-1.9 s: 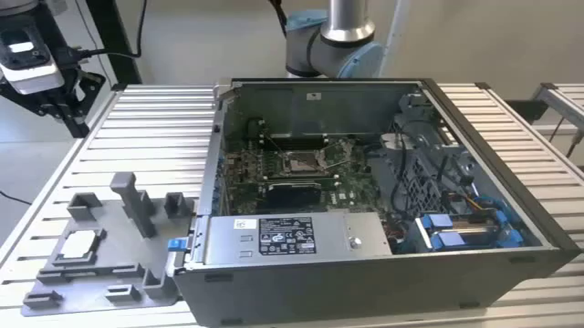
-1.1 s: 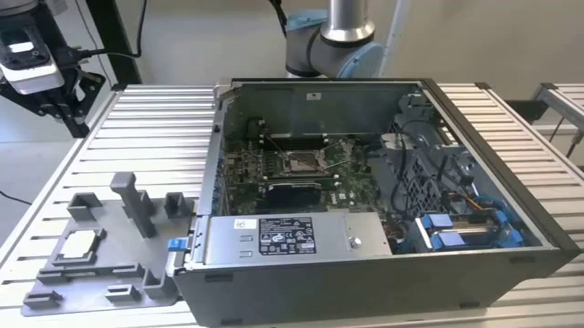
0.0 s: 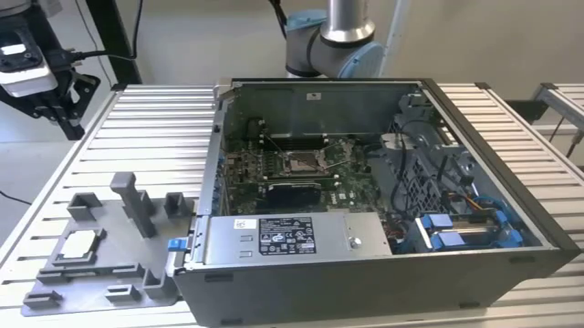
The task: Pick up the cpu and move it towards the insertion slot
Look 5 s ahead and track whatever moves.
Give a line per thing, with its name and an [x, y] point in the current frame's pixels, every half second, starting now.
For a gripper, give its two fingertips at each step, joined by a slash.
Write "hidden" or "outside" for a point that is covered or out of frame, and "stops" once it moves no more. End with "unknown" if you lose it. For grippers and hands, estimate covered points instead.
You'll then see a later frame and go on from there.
gripper: [75, 136]/[75, 136] [67, 141]/[67, 141] [60, 147]/[60, 147] [54, 152]/[54, 152] [49, 158]/[49, 158] [47, 163]/[47, 163] stops

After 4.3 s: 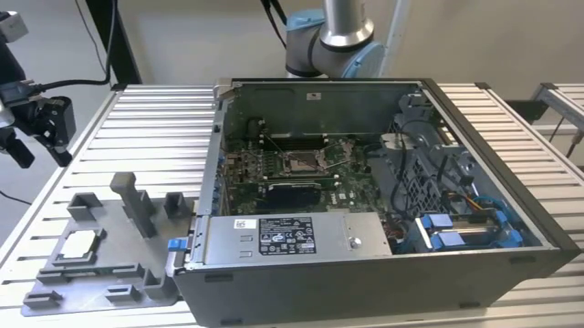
gripper: [46, 164]/[46, 164] [47, 166]/[47, 166] [46, 166]/[46, 166] [74, 159]/[7, 161] [74, 161]/[7, 163] [75, 167]/[9, 168] [77, 172]/[11, 173] [78, 177]/[14, 178] [80, 182]/[16, 184] [82, 188]/[18, 190] [83, 195]/[20, 196]

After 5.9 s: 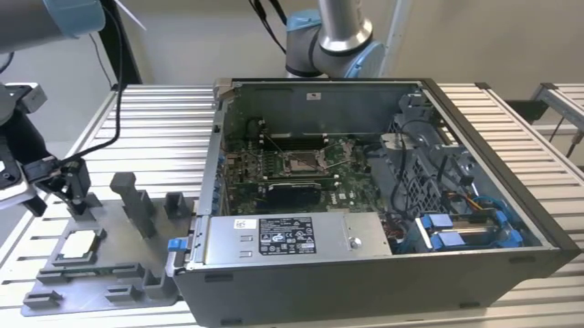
gripper: [85, 206]/[23, 208] [87, 211]/[25, 213] [89, 215]/[28, 217] [91, 219]/[31, 221] [92, 222]/[33, 225] [94, 226]/[36, 228] [96, 229]/[38, 232] [96, 232]/[39, 236] [97, 234]/[40, 238] stops

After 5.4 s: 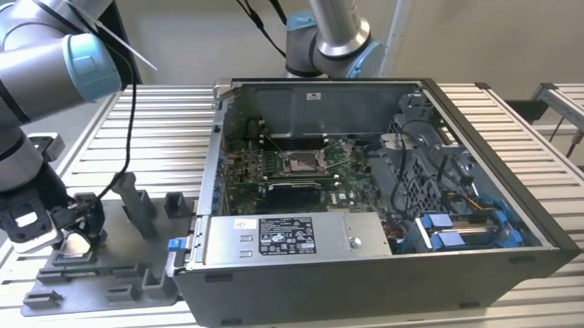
silver square CPU: [78, 243] [78, 243] [78, 243] [78, 243] [78, 243] [78, 243] [77, 242] [75, 241] [73, 240] [68, 236] [62, 231]
gripper: [98, 240]/[41, 243] [98, 240]/[42, 244] [99, 241]/[42, 244] [100, 241]/[44, 244] [99, 241]/[43, 244] [99, 241]/[43, 244] [79, 245]/[69, 246] [74, 246]/[74, 246] [73, 245]/[73, 245] [69, 240]/[69, 240] [64, 235]/[64, 235]

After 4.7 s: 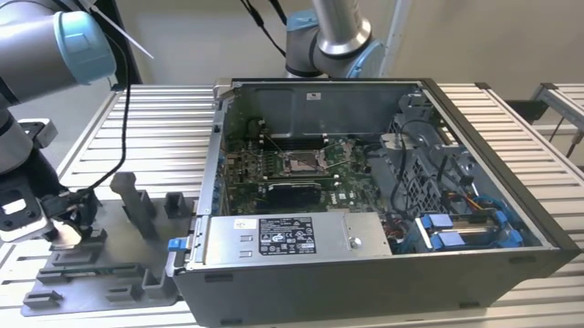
silver square CPU: [66, 234] [60, 230] [55, 225] [51, 221] [47, 218] [42, 214] [39, 211] [36, 208] [32, 204] [27, 200] [23, 195]
gripper: [67, 238]/[67, 238] [62, 233]/[62, 233] [58, 228]/[58, 228] [54, 224]/[54, 224] [50, 220]/[50, 220] [47, 216]/[47, 216] [43, 212]/[43, 212] [40, 209]/[40, 209] [37, 205]/[37, 205] [33, 200]/[33, 200] [30, 196]/[30, 196]

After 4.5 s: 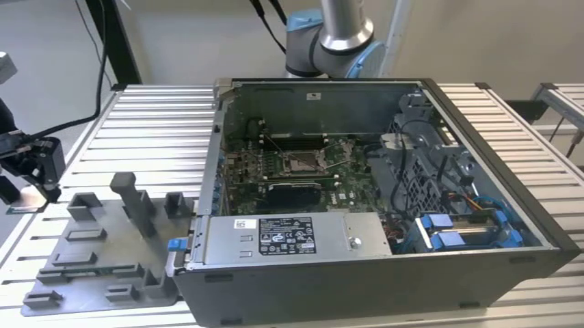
silver square CPU: [27, 200] [23, 195] [19, 190] [15, 186] [11, 182] [7, 178] [3, 174] [2, 170] stops
gripper: [33, 200]/[33, 200] [30, 196]/[30, 196] [26, 192]/[26, 192] [23, 187]/[23, 187] [19, 182]/[19, 182] [15, 178]/[15, 178] [11, 174]/[11, 174] [9, 170]/[9, 170] stops

